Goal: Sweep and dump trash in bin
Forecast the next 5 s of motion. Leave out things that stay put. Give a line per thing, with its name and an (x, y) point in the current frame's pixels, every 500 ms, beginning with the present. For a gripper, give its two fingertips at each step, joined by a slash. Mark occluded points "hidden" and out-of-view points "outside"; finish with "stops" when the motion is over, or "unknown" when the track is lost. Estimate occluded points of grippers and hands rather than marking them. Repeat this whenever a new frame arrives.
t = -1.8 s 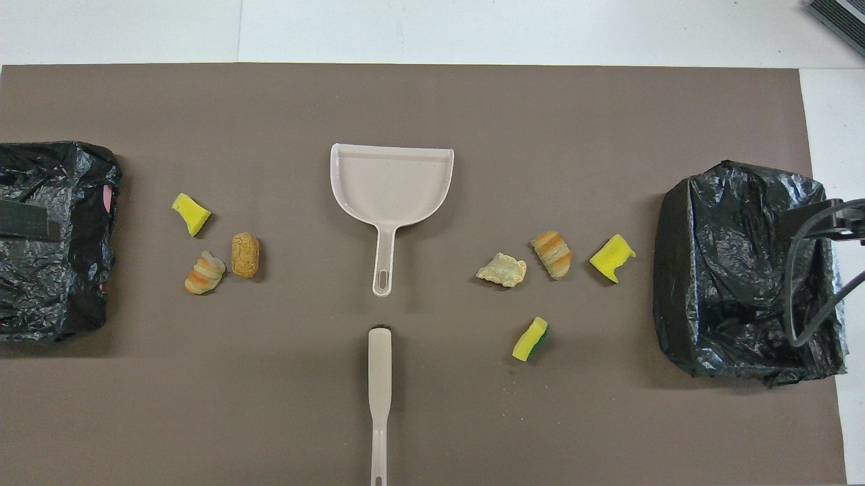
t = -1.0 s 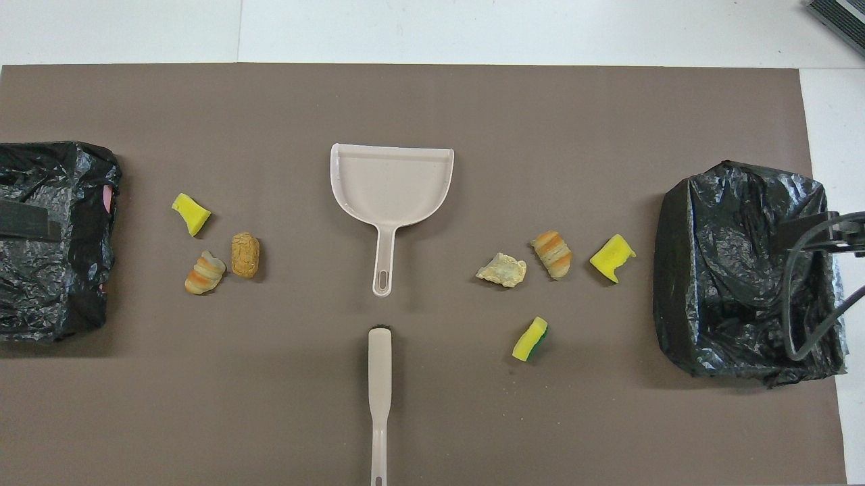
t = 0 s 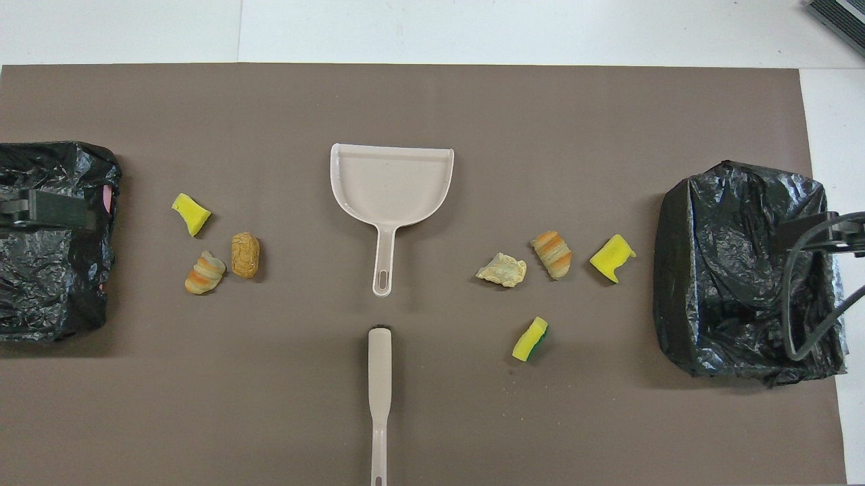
beige hand brush: (380, 408) (380, 408) (380, 408) (380, 408) (380, 408) (382, 409) (373, 405) (352, 398) (242, 354) (128, 273) (121, 271)
robot's left gripper: (113, 226)/(32, 233) (267, 313)/(196, 313) (356, 391)/(293, 389) (398, 431)/(344, 430) (414, 456)/(361, 455) (398, 457)/(374, 456) (375, 447)/(359, 448) (315, 432)/(296, 433) (194, 385)/(175, 384) (114, 326)/(96, 324) (100, 320)/(83, 318)
robot's right gripper: (856, 247)/(778, 245) (856, 247)/(778, 245) (855, 248)/(778, 245) (845, 246)/(768, 245) (810, 242)/(736, 244) (729, 218)/(662, 221) (663, 211)/(600, 211) (577, 214)/(515, 212) (525, 214)/(468, 206) (455, 231)/(401, 220) (416, 253)/(366, 246)

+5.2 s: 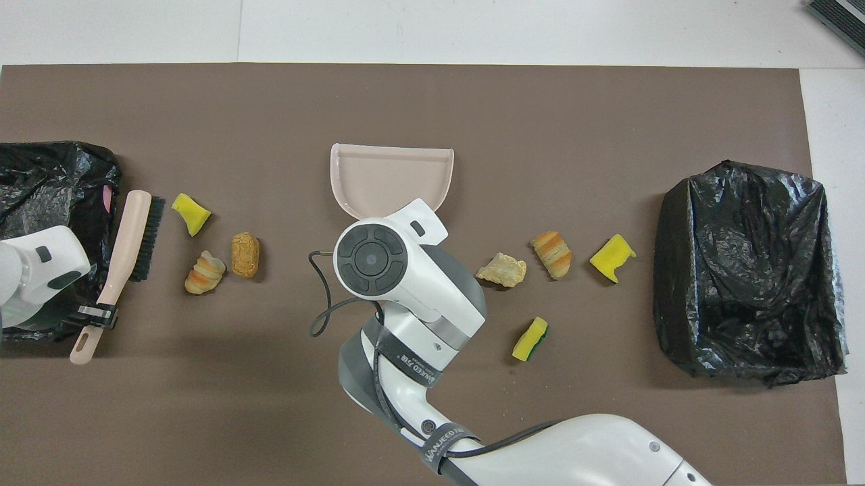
beige dustpan: (391, 200) (391, 200) (391, 200) (404, 175) (431, 186) (442, 210) (439, 247) (434, 276) (435, 278) (431, 278) (426, 278)
beige hand brush: (118, 270) (118, 270) (118, 269) (119, 241) (152, 248) (175, 263) (203, 279) (212, 285) (196, 289) (237, 298) (297, 307)
yellow sponge piece: (191, 213) (191, 213) (191, 213) (191, 213) (198, 216) (213, 219) (242, 225) (266, 230) (264, 229) (284, 227) (317, 222)
brown oval bread roll: (245, 254) (245, 254) (245, 254) (245, 254) (245, 254) (247, 255) (257, 256) (268, 257) (268, 257) (292, 258) (332, 261)
striped croissant piece: (204, 274) (204, 274) (204, 274) (204, 274) (204, 274) (210, 278) (232, 288) (255, 298) (254, 298) hidden hidden
robot's left gripper: (105, 319)/(89, 317) (105, 319)/(88, 316) (104, 312)/(88, 309) (122, 284)/(106, 285) (153, 284)/(137, 285) (184, 315)/(168, 314) (222, 327)/(206, 327) (221, 322)/(204, 324) (211, 332)/(195, 334) (273, 334)/(258, 335) (346, 363)/(331, 363)
robot's right gripper: (411, 255)/(365, 250) (405, 256)/(372, 253) (397, 255)/(380, 254) (425, 233)/(408, 237) (499, 224)/(483, 234) (519, 240)/(509, 256) (522, 263)/(518, 280) (507, 263)/(507, 280) (505, 264)/(505, 281) (504, 264)/(504, 281) (485, 269)/(485, 286)

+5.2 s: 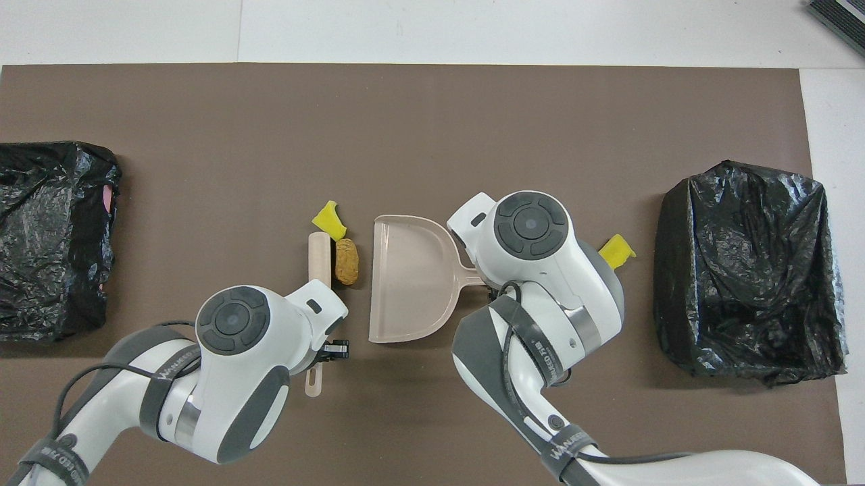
beige hand brush: (318, 311) (364, 331) (300, 332) (270, 328) (319, 334) (366, 331) (345, 346) (315, 383) (341, 372) (379, 345) (335, 297)
yellow sponge piece: (328, 220) (353, 227) stops
brown oval bread roll: (346, 262) (401, 267) (390, 265) (392, 266) (392, 266) (392, 266) (394, 267) (400, 268) (406, 265) (412, 260) (414, 259)
striped croissant piece: hidden (276, 311) hidden (288, 316) (316, 321) (333, 322) (335, 324) (337, 325) (370, 320) (416, 313) (427, 312)
robot's left gripper: (360, 371)/(346, 370) (355, 379)/(339, 379) (287, 361)/(272, 369) (297, 360)/(283, 367) (366, 374)/(352, 380) (409, 361)/(395, 368) (358, 384)/(344, 391) (345, 424)/(331, 432) (386, 397)/(371, 402) (409, 380)/(394, 384) (338, 345)/(323, 344)

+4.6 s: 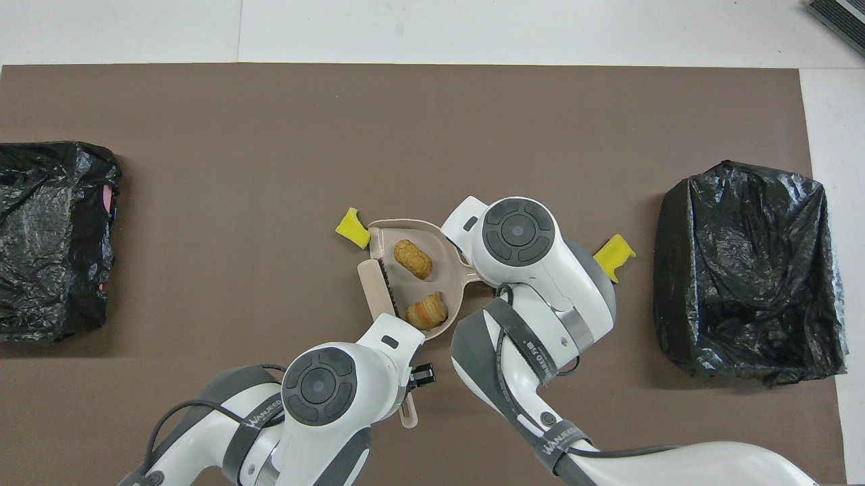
beige dustpan: (426, 281) (426, 281) (426, 281) (426, 281) (426, 281) (430, 276) (469, 242) (536, 224) (630, 226) (731, 247) (807, 255)
beige hand brush: (388, 339) (320, 284) (310, 267) (330, 287) (339, 294) (338, 294) (310, 298) (370, 353) (399, 390) (411, 394) (416, 393)
yellow sponge piece: (353, 228) (353, 228) (354, 229) (378, 246) (387, 255) (398, 258) (434, 225) (499, 207) (586, 211) (686, 234) (758, 243)
brown oval bread roll: (414, 259) (414, 259) (414, 259) (414, 260) (426, 266) (441, 267) (480, 233) (547, 213) (636, 215) (736, 234) (806, 245)
striped croissant piece: (427, 312) (427, 312) (427, 312) (427, 312) (427, 312) (431, 307) (468, 277) (536, 262) (626, 267) (728, 284) (795, 292)
robot's left gripper: (399, 383)/(384, 386) (319, 326)/(304, 323) (296, 296)/(281, 292) (319, 329)/(305, 322) (349, 349)/(334, 345) (338, 329)/(322, 329) (311, 339)/(294, 340) (383, 400)/(366, 401) (408, 433)/(392, 435) (423, 437)/(408, 439) (427, 432)/(405, 434)
robot's right gripper: (495, 260)/(496, 276) (495, 261)/(496, 278) (496, 264)/(497, 280) (496, 264)/(497, 281) (499, 264)/(499, 281) (505, 258)/(505, 275) (544, 228)/(545, 246) (623, 203)/(624, 223) (723, 200)/(726, 221) (828, 213)/(834, 233) outside

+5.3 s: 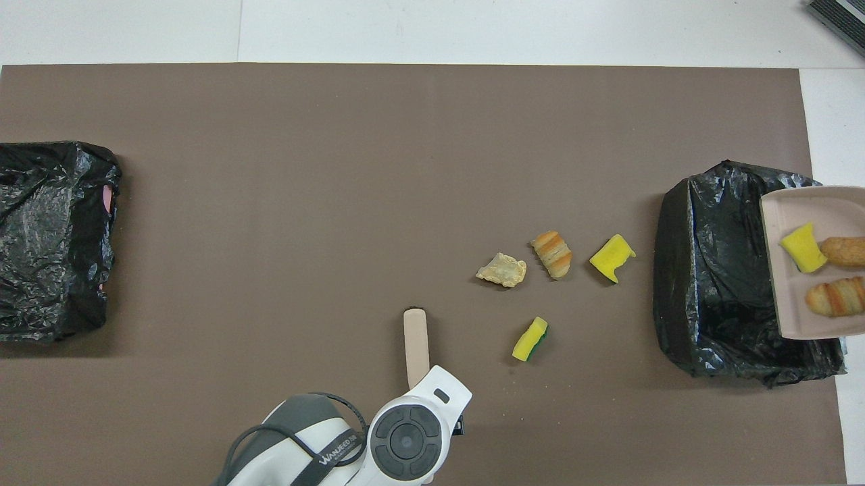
beige dustpan: (856, 259) (862, 259) (849, 264) (861, 252) (835, 252) (797, 238) (693, 199) (627, 189) (515, 183) (450, 192) (415, 202)
yellow sponge piece: (803, 248) (753, 239) (747, 242) (762, 246) (762, 246) hidden (762, 246) hidden (762, 246) stops
brown oval bread roll: (850, 252) (790, 261) (711, 303) (716, 309) (716, 309) (716, 309) (716, 309) (716, 309) hidden (716, 309) (716, 309)
striped croissant piece: (838, 297) (792, 300) (720, 325) (723, 325) (723, 325) (723, 325) (723, 325) hidden (723, 325) stops
robot's left gripper: (441, 423)/(395, 428) (427, 384)/(374, 396) (363, 317)/(311, 335) (268, 300)/(209, 315) (185, 297)/(118, 304) (95, 275)/(18, 279) (81, 217)/(1, 219) (86, 210)/(6, 211) (94, 209)/(17, 211) (93, 219)/(17, 221) (78, 235)/outside
robot's right gripper: outside outside outside outside outside outside (780, 260)/(763, 274) (665, 258)/(645, 265) (547, 250)/(528, 253) (462, 253)/(444, 253) (423, 260)/(406, 259)

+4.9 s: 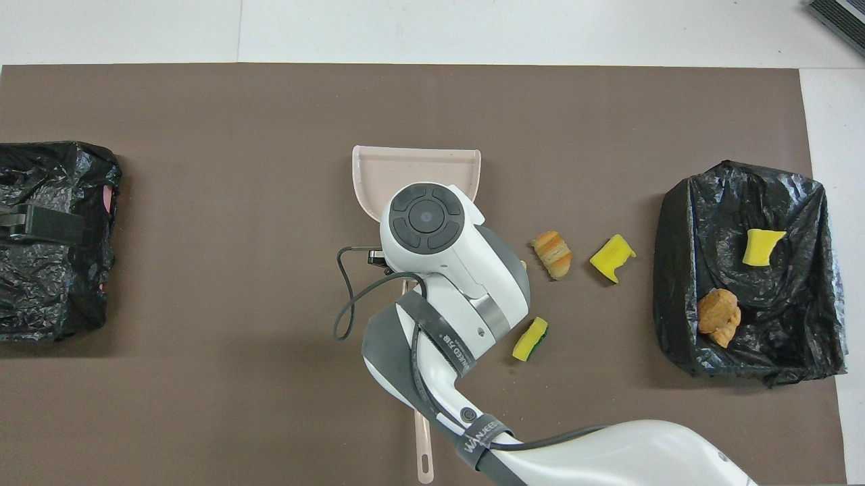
robot's right gripper: (422, 262)/(404, 261) (423, 256)/(406, 254) (429, 254)/(392, 252) (439, 264)/(384, 261) (486, 311)/(426, 308) (469, 389)/(412, 389) (455, 413)/(402, 416) (446, 415)/(401, 419) (438, 419)/(402, 421) (433, 430)/(413, 431) (439, 430)/(425, 430)

